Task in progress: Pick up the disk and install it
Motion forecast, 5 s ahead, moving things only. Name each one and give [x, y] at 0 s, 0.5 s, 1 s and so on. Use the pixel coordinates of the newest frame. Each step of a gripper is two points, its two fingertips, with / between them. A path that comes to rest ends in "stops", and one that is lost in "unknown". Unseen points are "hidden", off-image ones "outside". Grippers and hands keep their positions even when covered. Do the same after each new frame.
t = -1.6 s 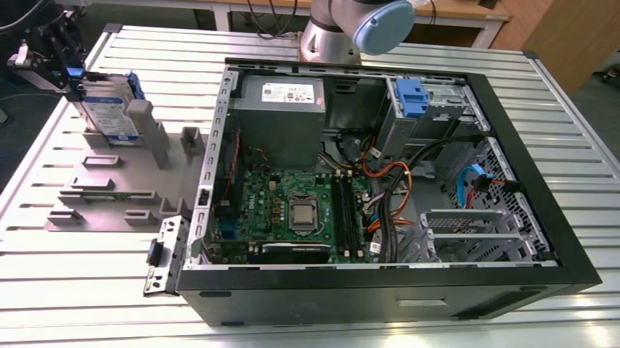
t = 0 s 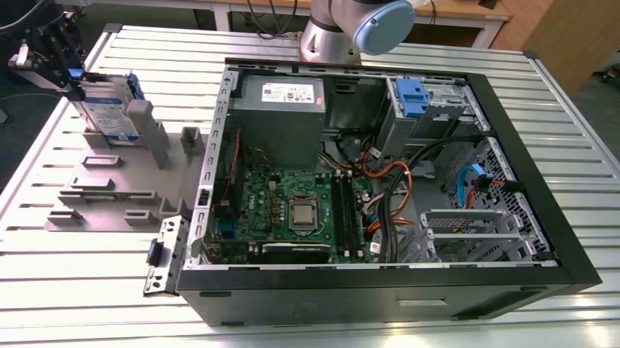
gripper: [81, 101]/[88, 90] [81, 101]/[88, 90] [80, 99]/[87, 88] [78, 97]/[85, 86] [76, 96]/[84, 85] [76, 96]/[83, 84] [77, 94]/[84, 83] [77, 94]/[84, 83] [77, 93]/[84, 82] [75, 92]/[83, 80] [73, 89]/[81, 77]

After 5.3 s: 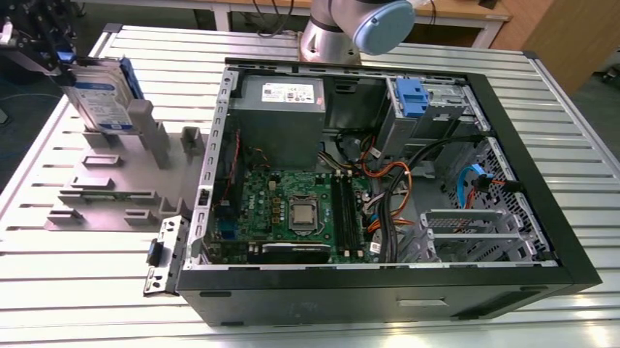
hard disk in blue caddy: [105, 98] [104, 94] [102, 90] [100, 86] [99, 85] [98, 83] [97, 81] [97, 80] [96, 78] stops
gripper: [72, 86]/[80, 75] [69, 82]/[77, 71] [66, 78]/[74, 67] [63, 73]/[71, 61] [60, 69]/[69, 58] [60, 68]/[69, 57] [59, 68]/[68, 56] [59, 66]/[67, 55] [58, 65]/[66, 54] stops

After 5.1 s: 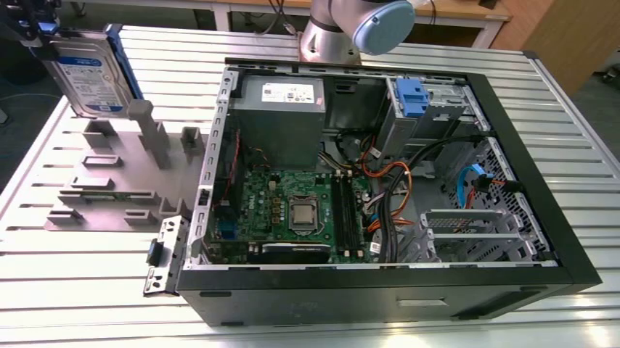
hard disk in blue caddy: [94, 75] [93, 74] [91, 72] [90, 69] [88, 65] [86, 62] [84, 58] [81, 53] [78, 47] [75, 41] [73, 38]
gripper: [55, 61]/[64, 50] [54, 59]/[63, 48] [52, 56]/[61, 45] [50, 53]/[60, 42] [48, 49]/[58, 38] [45, 45]/[55, 34] [42, 40]/[52, 29] [38, 34]/[49, 24] [34, 27]/[44, 16] [29, 20]/[40, 9] [26, 15]/[37, 5]

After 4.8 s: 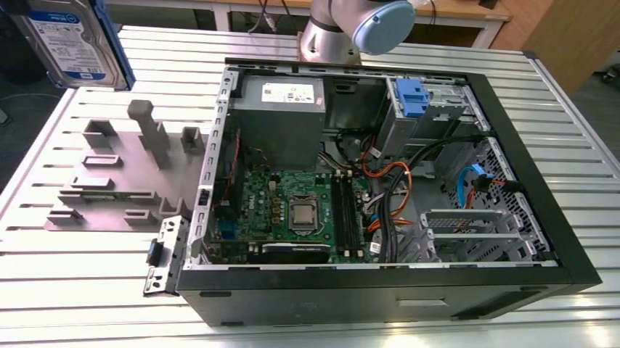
hard disk in blue caddy: [73, 38] [73, 38] [73, 38] [70, 33] [66, 25] [61, 20] [56, 15] [51, 10] [46, 5] [40, 4] [40, 6]
gripper: [26, 16]/[38, 5] [26, 15]/[37, 5] [26, 15]/[37, 5] [25, 13]/[36, 3] [16, 0]/outside outside outside outside outside outside outside

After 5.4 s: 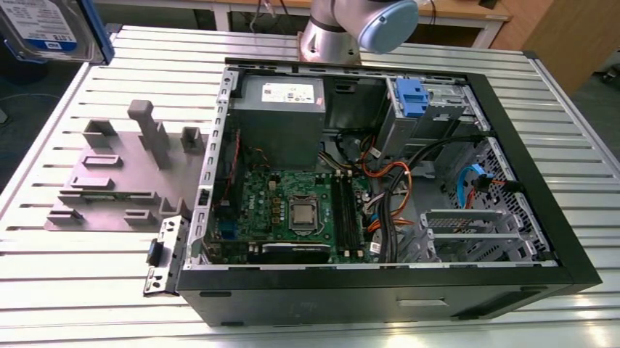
hard disk in blue caddy: [43, 7] [53, 7] [60, 8] [61, 8] [61, 8] [63, 8] [67, 9] [73, 9] [78, 9] stops

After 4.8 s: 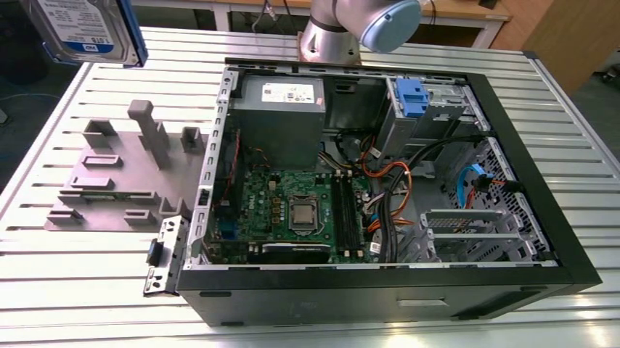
hard disk in blue caddy: [78, 9] [81, 9] [84, 10] [88, 10] [91, 10] [95, 10] [99, 10] [103, 10] [107, 11] [111, 11] [115, 11]

